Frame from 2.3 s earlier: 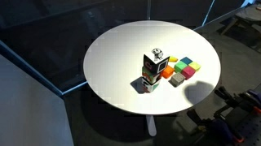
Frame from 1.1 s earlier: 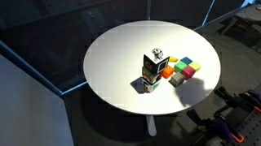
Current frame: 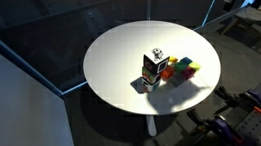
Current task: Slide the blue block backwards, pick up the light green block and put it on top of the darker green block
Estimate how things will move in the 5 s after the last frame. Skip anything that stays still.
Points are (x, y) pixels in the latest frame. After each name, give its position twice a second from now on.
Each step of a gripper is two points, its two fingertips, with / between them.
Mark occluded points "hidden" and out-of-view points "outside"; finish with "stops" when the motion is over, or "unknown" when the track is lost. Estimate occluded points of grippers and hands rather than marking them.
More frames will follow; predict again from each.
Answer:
gripper: (256, 8)/(228, 11) (237, 18)/(213, 23) (229, 22)/(211, 29) (224, 25)/(207, 31) (219, 27)/(203, 33) (209, 30)/(195, 35) (203, 34)/(189, 38) (203, 34)/(190, 38) (203, 36)/(189, 41) (200, 43)/(187, 48) (196, 45)/(185, 49)

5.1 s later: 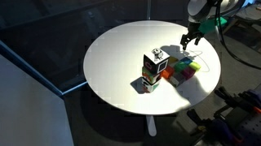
blue block: (186, 62) (186, 62) (186, 62) (186, 62) (186, 62) (186, 62) (186, 62) (188, 63) (191, 64) (194, 66) (196, 67)
light green block: (194, 67) (194, 67) (194, 67) (194, 67) (194, 67) (194, 67) (194, 67) (195, 69) (198, 71) (200, 74) (202, 77)
gripper: (196, 45)/(185, 50) (194, 46)/(184, 51) (193, 49)/(183, 54) (193, 51)/(183, 56) (192, 52)/(183, 57) (192, 52)/(183, 57) (193, 53)/(184, 58) (195, 54)/(186, 59) (198, 55)/(189, 61) (203, 56)/(193, 62) (207, 57)/(197, 63)

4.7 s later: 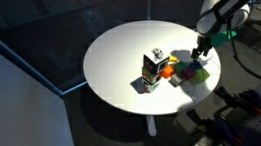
gripper: (205, 56)/(195, 62) (208, 57)/(198, 63) (208, 53)/(198, 59) (208, 48)/(198, 54) (212, 53)/(200, 59) (213, 61)/(200, 67) (213, 68)/(200, 73) (213, 70)/(199, 75) (212, 72)/(199, 77) (210, 75)/(200, 79) (209, 75)/(201, 78)

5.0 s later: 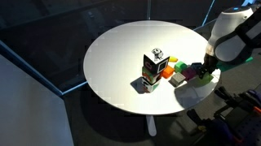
light green block: (205, 78) (206, 76) (203, 69) (198, 65) (192, 62) (186, 61) (182, 61) stops
gripper: (209, 75)/(201, 78) (210, 73)/(202, 76) (207, 66)/(200, 69) (202, 61)/(195, 65) (195, 58)/(189, 63) (189, 57)/(183, 61) (185, 57)/(180, 61) (184, 58)/(179, 62) (186, 56)/(179, 63) (189, 55)/(180, 63) (191, 52)/(181, 60)

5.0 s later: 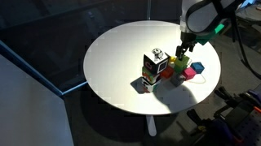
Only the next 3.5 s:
gripper: (191, 52)/(181, 60) (193, 47)/(181, 55) (200, 45)/(187, 52) (212, 46)/(198, 54) (219, 39)/(203, 48) (225, 31)/(208, 40) (229, 28)/(212, 37) (229, 29)/(212, 38)

